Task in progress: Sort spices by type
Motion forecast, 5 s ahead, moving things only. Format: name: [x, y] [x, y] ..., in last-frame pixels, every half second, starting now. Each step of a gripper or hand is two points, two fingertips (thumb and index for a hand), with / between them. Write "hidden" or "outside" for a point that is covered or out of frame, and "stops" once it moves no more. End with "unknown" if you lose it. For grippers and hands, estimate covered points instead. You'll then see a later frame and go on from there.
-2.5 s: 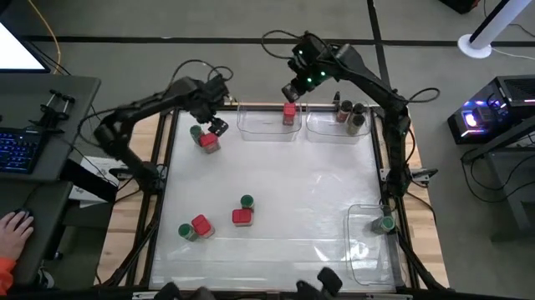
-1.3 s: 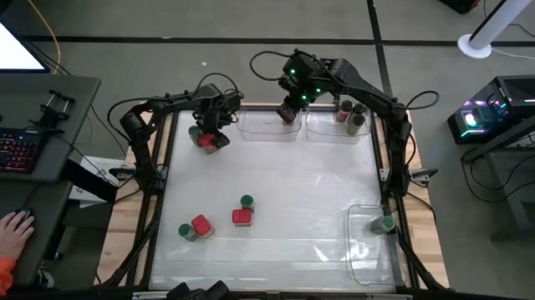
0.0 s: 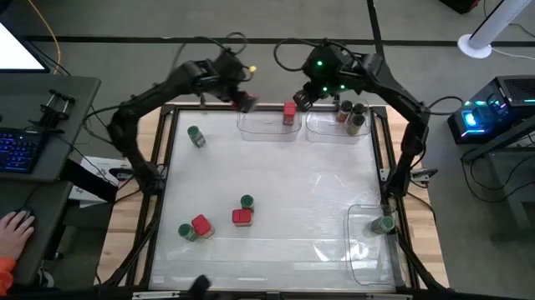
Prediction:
red-lidded spice jar: [247, 103] [262, 125] [263, 126] [265, 125] [265, 124] [265, 124] [266, 123] [271, 121] stops
hand on the right: outside outside outside outside outside [222, 298]/[232, 293] [222, 298]/[233, 291] [230, 297]/[240, 288] [227, 296]/[237, 286] [226, 296]/[237, 286] [232, 293]/[242, 283]
robot's left gripper: [240, 97]/[247, 102] [257, 119]/[265, 121] [257, 118]/[269, 122] [248, 105]/[254, 113] [259, 124]/[259, 124] [261, 127]/[261, 127] [257, 131]/[257, 131] [272, 123]/[272, 123] [268, 116]/[268, 116] [266, 126]/[266, 126] [270, 126]/[270, 126]

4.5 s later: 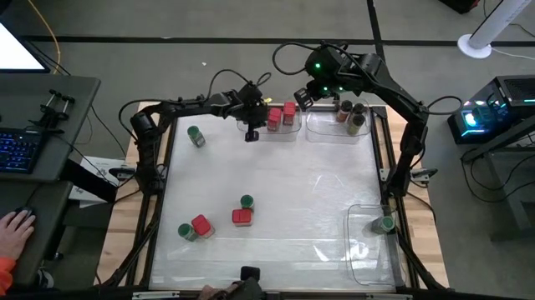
robot's left gripper: [266, 126]/[266, 126] [270, 126]/[270, 126] [279, 118]/[279, 118] [276, 112]/[276, 112] [270, 115]/[270, 115] [272, 114]/[272, 114] [258, 135]/[258, 135] [228, 187]/[228, 189] [229, 192]/[225, 208] [235, 209]/[237, 227] [238, 207]/[238, 225]
robot's right gripper: [308, 90]/[308, 90] [308, 91]/[308, 91] [308, 91]/[308, 91] [308, 91]/[308, 91] [308, 91]/[308, 91] [308, 91]/[308, 91] [302, 85]/[302, 85] [301, 83]/[301, 83] [301, 85]/[301, 85] stops

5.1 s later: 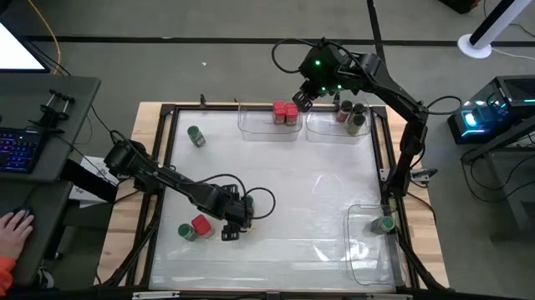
red-lidded spice jar: hidden [237, 219] [243, 125] [262, 107] [262, 112] [266, 121] [267, 122] [267, 121] [267, 117] stops
hand on the left: [32, 227]/[33, 216] [32, 227]/[33, 216] [31, 224]/[31, 213] [17, 186]/[8, 177] [3, 169]/[10, 155] [17, 150]/[6, 140] [28, 154]/[17, 145] [40, 165]/[29, 156] [34, 223]/[30, 213] [33, 224]/[32, 217] [33, 224]/[33, 217]
hand on the right: outside outside outside outside outside outside outside outside [229, 297]/[239, 287] [219, 297]/[228, 287] outside
robot's left gripper: [238, 207]/[239, 225] [228, 220]/[229, 230] [235, 123]/[242, 128] [256, 110]/[263, 114] [255, 113]/[265, 116] [256, 104]/[266, 108] [258, 128]/[258, 128] [263, 130]/[263, 130] [271, 120]/[271, 120] [263, 111]/[263, 111] [258, 117]/[258, 117]

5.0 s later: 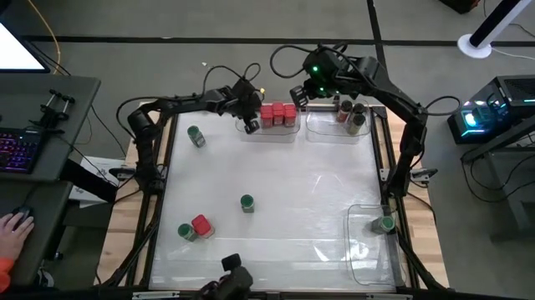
red-lidded spice jar: [203, 227] [203, 227] [203, 227] [203, 227] [203, 227] [203, 227] [211, 217] [229, 185] [232, 175] stops
hand on the left: [33, 224]/[33, 217] [34, 224]/[33, 217] [15, 186]/[19, 175] [24, 159]/[20, 146] [34, 171]/[26, 162] [37, 214]/[31, 205] [38, 226]/[36, 217] stops
robot's left gripper: [257, 117]/[257, 117] [264, 112]/[264, 112] [257, 110]/[257, 110] [238, 164]/[238, 164] [203, 219]/[203, 219] [203, 228]/[203, 228] [205, 223]/[205, 223] [230, 183]/[230, 183] [236, 159]/[236, 159] [233, 153]/[232, 165] [233, 163]/[228, 179]

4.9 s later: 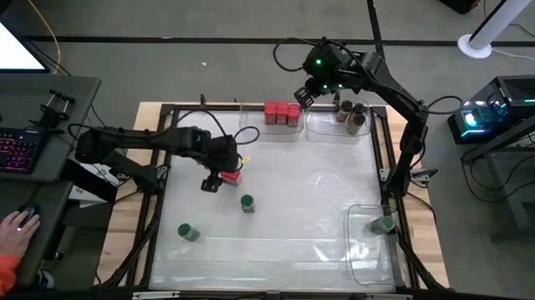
red-lidded spice jar: [232, 175] [232, 175] [232, 173] [235, 161] [243, 134] [251, 106] [253, 107] [254, 114] stops
robot's left gripper: [231, 165]/[226, 181] [231, 164]/[227, 179] [233, 168]/[228, 183] [242, 143]/[242, 153] [248, 95]/[255, 99] [248, 103]/[256, 106] [245, 104]/[253, 106] [248, 112]/[258, 113] [247, 106]/[259, 108] [246, 122]/[247, 123] [249, 126]/[249, 126]

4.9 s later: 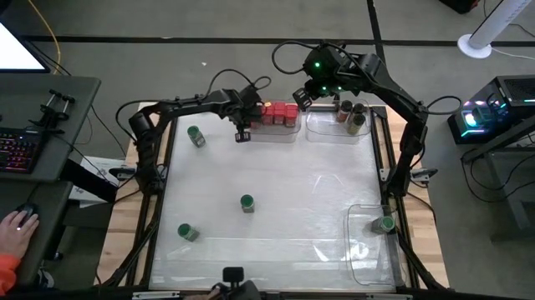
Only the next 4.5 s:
hand on the right: [210, 298]/[219, 290] [217, 293]/[227, 283] [217, 294]/[227, 284] outside outside outside outside outside outside outside
robot's left gripper: [249, 126]/[249, 126] [256, 121]/[256, 121] [257, 119]/[257, 119] [245, 130]/[245, 130] [228, 166]/[228, 166] [243, 162]/[241, 171] [250, 192]/[246, 210] stops
robot's right gripper: [306, 89]/[306, 89] [306, 89]/[306, 89] [306, 89]/[306, 89] [306, 89]/[306, 89] [303, 97]/[303, 97] [300, 139]/[303, 135] [329, 197]/[338, 185] [324, 189]/[334, 177] stops

